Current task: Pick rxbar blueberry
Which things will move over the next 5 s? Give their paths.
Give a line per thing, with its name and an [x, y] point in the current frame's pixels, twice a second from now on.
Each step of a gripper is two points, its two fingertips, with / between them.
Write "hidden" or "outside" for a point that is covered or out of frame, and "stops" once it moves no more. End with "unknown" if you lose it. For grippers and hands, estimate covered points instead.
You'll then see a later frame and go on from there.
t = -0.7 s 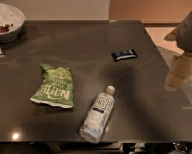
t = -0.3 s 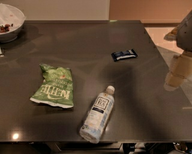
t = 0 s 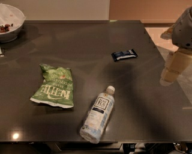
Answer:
dark blue snack bar: [124, 55] [124, 55] [124, 55] [124, 55] [124, 55] [124, 55] [124, 55] [125, 55] [125, 54] [126, 51] [127, 45]
robot gripper: [164, 83]/[162, 36] [154, 75]/[154, 35] [144, 68]/[146, 35] [136, 64]/[139, 37] [132, 63]/[136, 40] [128, 62]/[132, 43] [125, 62]/[129, 45] [123, 60]/[126, 48] [123, 57]/[124, 50] [124, 53]/[124, 46] [125, 47]/[125, 40]

